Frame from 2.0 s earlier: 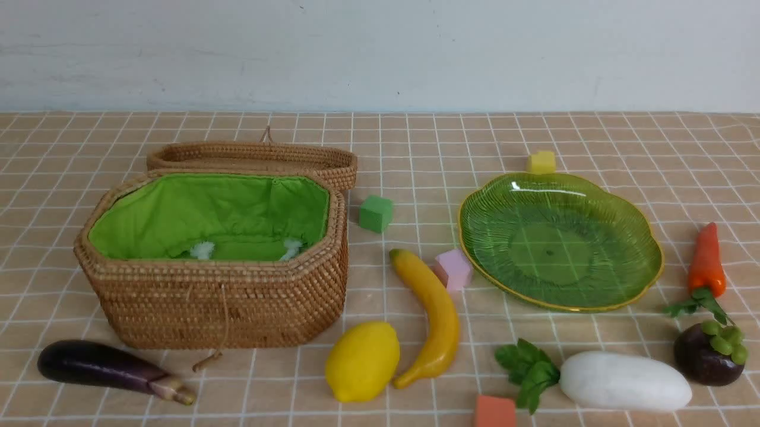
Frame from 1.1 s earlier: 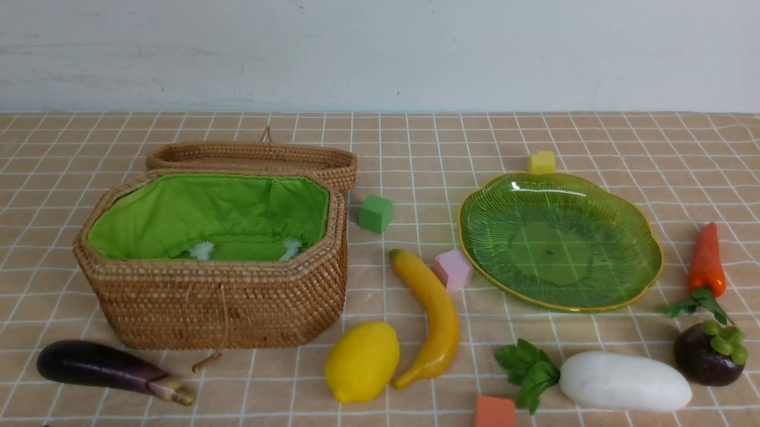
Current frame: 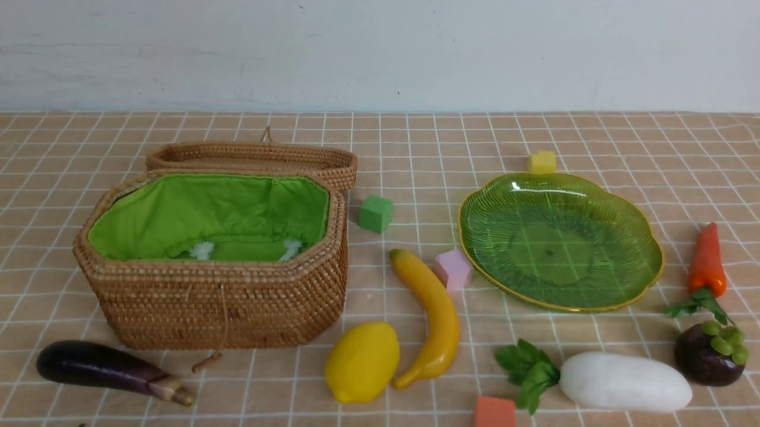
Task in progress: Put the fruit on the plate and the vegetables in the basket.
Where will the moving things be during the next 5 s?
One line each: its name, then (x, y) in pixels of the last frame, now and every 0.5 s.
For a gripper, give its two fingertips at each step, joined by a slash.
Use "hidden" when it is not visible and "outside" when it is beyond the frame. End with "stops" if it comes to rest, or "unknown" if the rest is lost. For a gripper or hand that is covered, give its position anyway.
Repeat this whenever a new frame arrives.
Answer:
purple eggplant: (112, 370) (112, 370) (112, 371) (112, 372) (112, 372) (85, 395) (74, 276) (199, 191) (249, 261) hidden hidden
robot's left gripper: outside outside (150, 387)/outside (175, 359)/(164, 415) (175, 365)/(153, 414) (158, 395)/(147, 420) (139, 261)/(143, 292) (253, 154)/(259, 179) (295, 205)/(332, 238) (356, 359)/(407, 391) (348, 334)/(406, 367)

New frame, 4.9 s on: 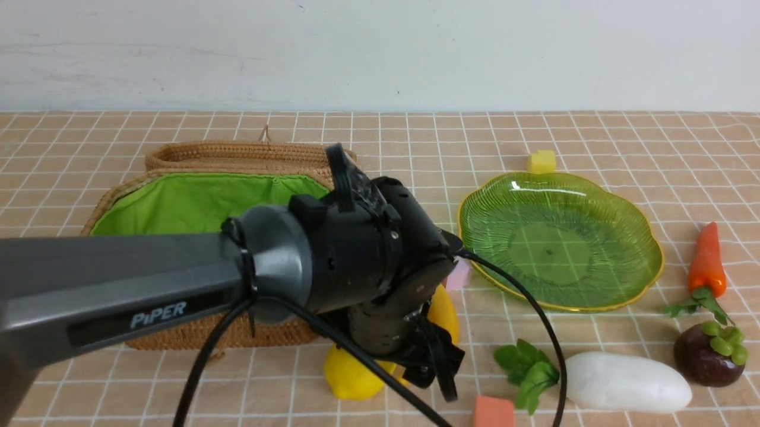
yellow lemon: (362, 362) (369, 363) (377, 363) (384, 368) (414, 271) (531, 228) (549, 249) (522, 230) (501, 212) hidden hidden
yellow banana: (435, 318) (436, 319) (438, 320) (440, 321) (442, 321) (442, 321) (442, 321) (442, 321) (442, 321) (439, 320) (445, 281)
robot's left gripper: (350, 338)/(410, 369) (346, 344)/(398, 378) (365, 345)/(412, 384) (367, 349)/(415, 385) (375, 244)/(435, 290) (542, 216)/(592, 252) (540, 220)/(587, 251) (500, 149)/(517, 158) (309, 170)/(309, 170) (101, 396)/(101, 396) (89, 387)/(89, 387)
robot's right gripper: outside outside outside outside outside outside outside outside (579, 335)/(593, 332) (433, 328)/(469, 319) (431, 327)/(459, 321)

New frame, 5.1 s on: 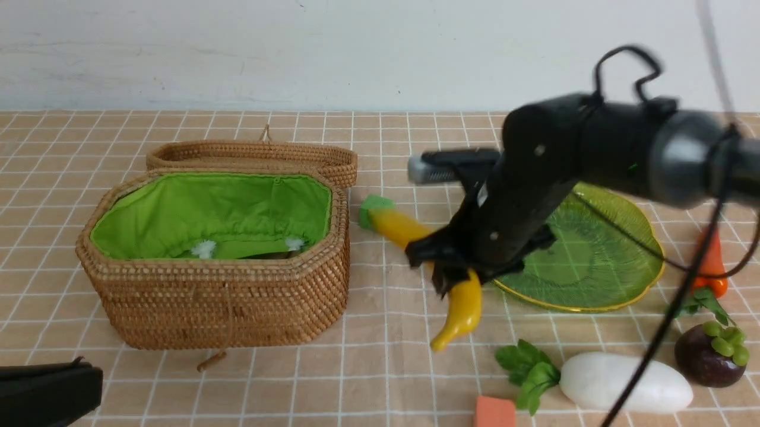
yellow banana: (446, 272) (577, 235) (565, 246) stops
white radish with leaves: (603, 378) (603, 378) (603, 378) (593, 367) (537, 307) (317, 191) (213, 226) (220, 268) stops
dark purple mangosteen: (710, 353) (710, 353) (710, 353) (710, 353) (710, 353) (710, 353) (710, 353) (710, 353) (710, 353) (721, 370) (650, 223)
robot's left gripper: (90, 384)/(90, 384) (97, 344)/(97, 344) (97, 346)/(97, 346) (96, 351)/(96, 351) (88, 362)/(88, 362) outside (0, 280)/(1, 280) (106, 341)/(106, 341) (122, 359)/(123, 360) (145, 360)/(146, 361) (152, 321)/(152, 322)
robot's right gripper: (438, 294)/(467, 288) (567, 237)/(602, 244) (615, 283)/(646, 267) (614, 402)/(634, 349) (605, 421)/(627, 385) (280, 194)/(313, 150) (269, 213)/(304, 167) (628, 182)/(635, 180) (685, 327)/(758, 351) (673, 358)/(731, 373) (608, 215)/(657, 220)

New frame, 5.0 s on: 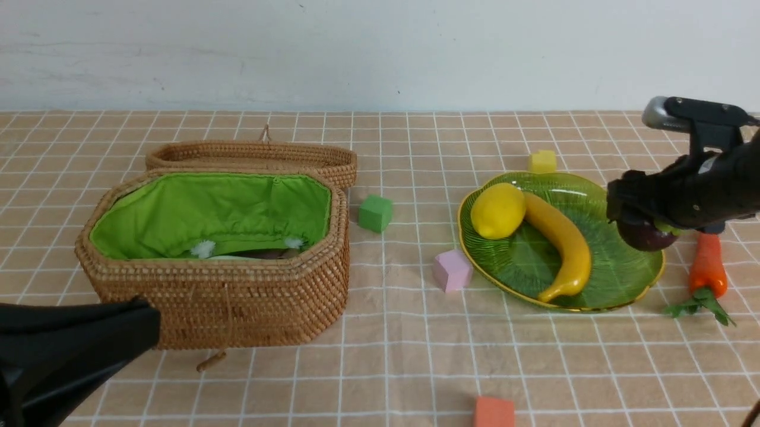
dark purple mangosteen: (650, 223) (613, 269) stops
orange carrot with leaves: (705, 273) (705, 273) (631, 227) (556, 182) (449, 182) (321, 213) (245, 231) stops
robot's left gripper: (152, 321)/(152, 322) (152, 320)/(152, 321) (152, 315)/(153, 315) (114, 313)/(114, 314) outside/(0, 302) (13, 274)/(15, 275) outside outside outside outside outside
robot's right gripper: (608, 215)/(657, 220) (636, 213)/(691, 222) (682, 272)/(728, 290) (674, 234)/(710, 243) (284, 177)/(305, 147) (250, 174)/(288, 123) (670, 241)/(672, 240) outside outside outside outside

